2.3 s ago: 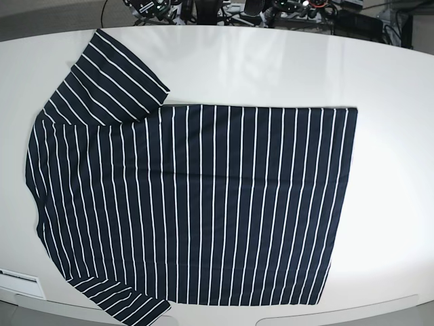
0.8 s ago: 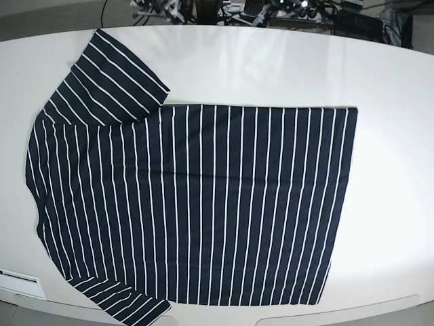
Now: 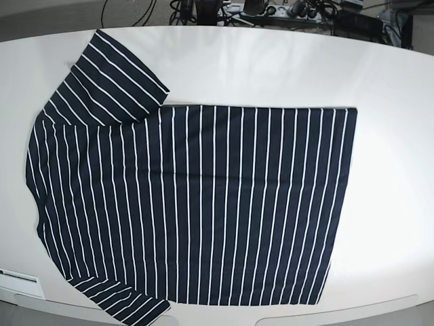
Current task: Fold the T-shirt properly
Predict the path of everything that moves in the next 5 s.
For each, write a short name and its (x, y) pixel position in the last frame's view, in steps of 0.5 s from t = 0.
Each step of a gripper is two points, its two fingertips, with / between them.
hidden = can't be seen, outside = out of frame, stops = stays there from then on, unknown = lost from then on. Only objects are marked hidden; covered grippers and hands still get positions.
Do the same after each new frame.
robot's left gripper: outside outside (326, 68)/(326, 68) (350, 88)/(349, 77) (339, 98)/(341, 80) (328, 110)/(330, 92) (325, 107)/(325, 106) stops
robot's right gripper: outside (91, 5)/(90, 5) (87, 49)/(86, 50) (103, 80)/(102, 81) (103, 80)/(102, 81) (110, 77)/(108, 77) (123, 53)/(104, 69) (122, 50)/(105, 64) (134, 48)/(118, 65) (138, 45)/(121, 60) (121, 57)/(103, 70)

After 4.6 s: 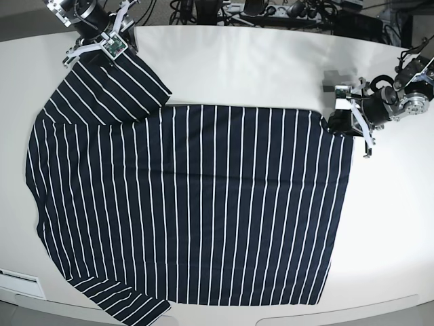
navy striped T-shirt: (182, 192) (182, 194) (182, 187) (182, 173) (182, 158) (181, 160) (182, 184) (182, 190) stops
robot's left gripper: (325, 107)/(326, 106) (325, 107)/(325, 106) (323, 99)/(323, 98) (330, 63)/(330, 62) (331, 39)/(331, 38) (331, 83)/(332, 82) (338, 149)/(338, 148) (325, 146)/(325, 145) (324, 146)/(324, 145) (324, 148)/(324, 147) (352, 178)/(342, 170)
robot's right gripper: (136, 46)/(119, 61) (105, 66)/(103, 68) (80, 82)/(79, 83) (69, 31)/(68, 32) (73, 7)/(71, 8) (56, 39)/(54, 40) (56, 135)/(54, 137) (68, 167)/(67, 169) (72, 198)/(70, 200) (87, 190)/(86, 192) (88, 206)/(72, 218)

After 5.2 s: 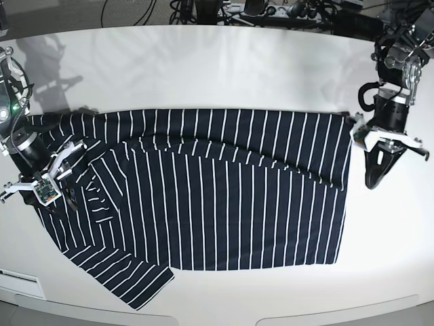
navy striped T-shirt: (182, 191) (182, 191) (181, 189) (178, 182) (177, 175) (177, 173) (178, 172) (179, 157) (179, 139) (175, 125) (175, 122)
robot's left gripper: (365, 183)/(365, 182) (341, 179)/(341, 178) (316, 138)/(315, 137) (322, 117)/(322, 117) (325, 123)/(325, 123) (330, 161)/(330, 161) (320, 137)/(320, 137) (332, 109)/(332, 108) (339, 81)/(339, 81) (339, 77)/(339, 76) (345, 76)/(344, 76)
robot's right gripper: (80, 209)/(65, 218) (85, 179)/(84, 179) (71, 139)/(70, 139) (75, 111)/(74, 111) (75, 97)/(74, 98) (75, 98)/(74, 99) (74, 97)/(73, 97) (74, 83)/(73, 84) (72, 62)/(71, 62) (68, 40)/(67, 41) (59, 42)/(58, 43)

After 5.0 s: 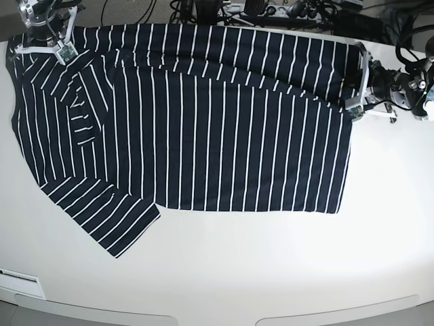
robot's left gripper: (345, 76)/(344, 76) (343, 89)/(342, 88) (357, 161)/(357, 161) (396, 200)/(388, 204) (327, 204)/(314, 208) (310, 201)/(309, 201) (309, 199)/(308, 199) (308, 196)/(307, 196) (308, 197)/(307, 197) (308, 203)/(307, 203) (310, 204)/(309, 204)
robot's right gripper: (59, 42)/(58, 43) (44, 70)/(43, 70) (35, 114)/(23, 119) (38, 122)/(26, 127) (41, 120)/(29, 125) (58, 126)/(46, 132) (58, 201)/(47, 203) (43, 205)/(34, 201) (73, 200)/(66, 198) (66, 207)/(65, 207) (58, 209)/(57, 209)

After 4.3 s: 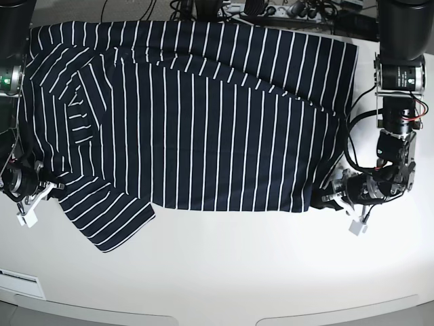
navy striped T-shirt: (173, 120) (173, 118) (173, 117) (174, 113) (179, 101) (180, 93) (180, 88) stops
robot's left gripper: (307, 198)/(307, 198) (306, 204)/(306, 204) (322, 211)/(321, 211) (340, 185)/(340, 185) (362, 178)/(362, 177) (363, 149)/(363, 148) (354, 118)/(354, 117) (360, 124)/(351, 114) (355, 109)/(346, 100) stops
robot's right gripper: (66, 198)/(65, 198) (60, 220)/(59, 220) (63, 196)/(62, 197) (51, 179)/(50, 180) (46, 169)/(45, 170) (42, 156)/(41, 157) (43, 135)/(42, 136) (48, 136)/(35, 148) (76, 178)/(59, 188) (80, 180)/(63, 184) (92, 183)/(91, 183)

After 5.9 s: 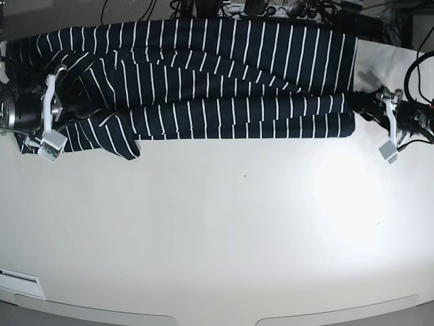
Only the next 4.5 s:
navy striped T-shirt: (180, 84) (181, 82) (181, 82) (181, 81) (181, 81) (180, 80) (180, 80) (180, 81) (173, 89) (159, 101)
robot's left gripper: (354, 112)/(346, 103) (354, 112)/(346, 103) (354, 112)/(346, 103) (371, 135)/(362, 125) (384, 141)/(375, 130) (405, 142)/(395, 131) (405, 142)/(395, 131) (403, 148)/(393, 138) stops
robot's right gripper: (96, 110)/(95, 112) (98, 65)/(98, 67) (82, 54)/(82, 56) (70, 45)/(69, 46) (48, 60)/(47, 62) (50, 55)/(39, 74) (47, 108)/(30, 129) (69, 95)/(68, 95) (74, 128)/(73, 129) (38, 125)/(37, 125)

